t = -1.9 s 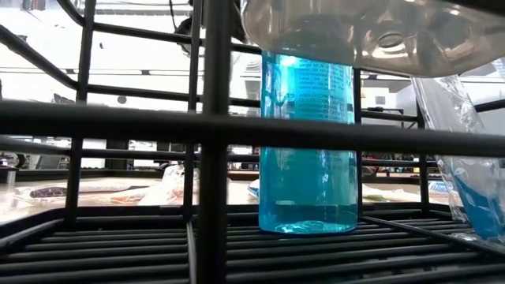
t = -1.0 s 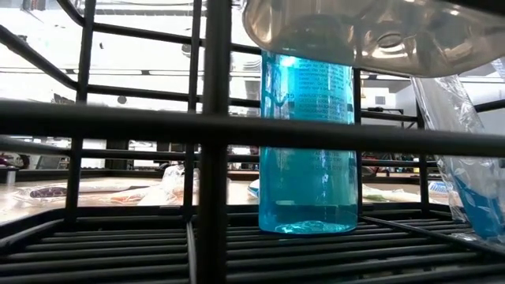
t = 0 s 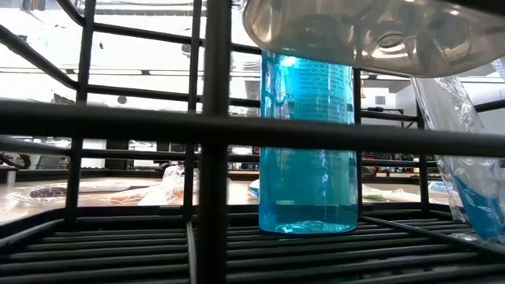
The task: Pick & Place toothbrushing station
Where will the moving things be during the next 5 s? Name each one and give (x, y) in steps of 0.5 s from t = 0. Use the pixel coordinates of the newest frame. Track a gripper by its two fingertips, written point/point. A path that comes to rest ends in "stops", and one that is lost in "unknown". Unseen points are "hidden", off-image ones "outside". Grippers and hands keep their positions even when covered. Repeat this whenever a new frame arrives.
wrapped green and white toothbrush: hidden hidden hidden hidden hidden (41, 39) (54, 78) (48, 86) (45, 94) (49, 103) (49, 103)

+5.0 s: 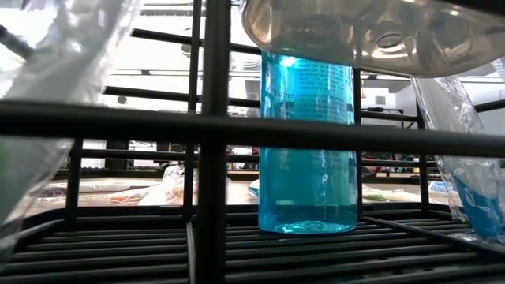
left gripper: outside outside outside (154, 134)/(217, 130) (160, 152)/(217, 151) (171, 174)/(216, 174) (181, 189)/(215, 189) (192, 186)/(212, 186) (191, 178)/(218, 178) (190, 188)/(215, 188) (194, 192)/(211, 192)

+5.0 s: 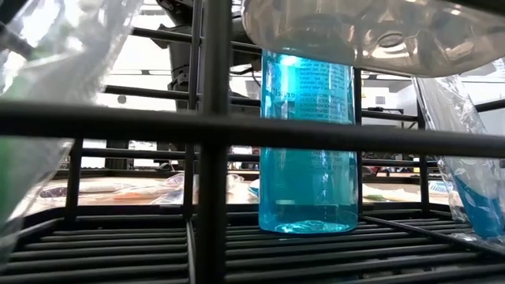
wrapped orange toothbrush: (160, 192) (162, 191) (178, 163) hidden hidden hidden hidden hidden hidden hidden (150, 28)
wrapped purple and white toothbrush: (85, 189) (85, 189) (101, 182) (103, 182) stops
left gripper: (194, 192)/(211, 192) (197, 192)/(209, 192) (200, 159)/(212, 159) outside outside outside outside outside outside outside outside

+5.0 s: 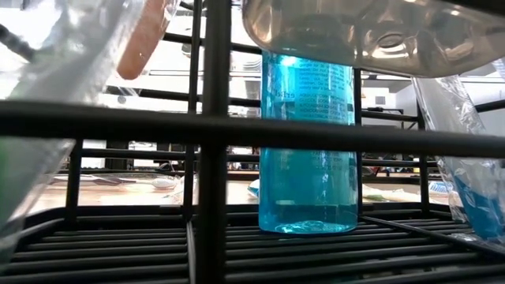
wrapped orange toothbrush: (150, 28) (112, 71) (125, 69) (127, 76) (125, 83) (123, 84) (120, 85) (112, 96) (105, 112) (101, 112) (101, 112)

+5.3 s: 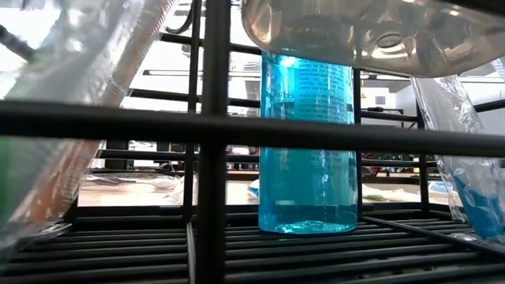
right gripper: outside outside outside outside outside outside outside outside (391, 124)/(437, 124) (366, 134)/(412, 135) (340, 144)/(388, 146)

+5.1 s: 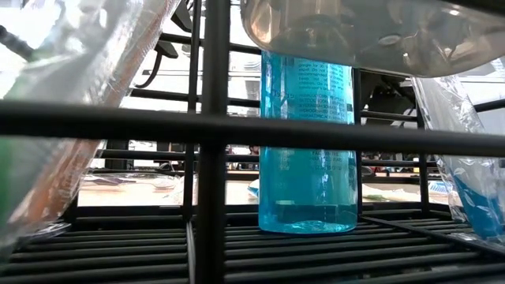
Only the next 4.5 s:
right gripper: (335, 146)/(383, 148) (335, 158)/(378, 160) (335, 170)/(374, 171) (335, 181)/(369, 183) (338, 186)/(369, 187) (341, 190)/(369, 190) (345, 192)/(368, 192) (355, 196)/(367, 196) outside outside

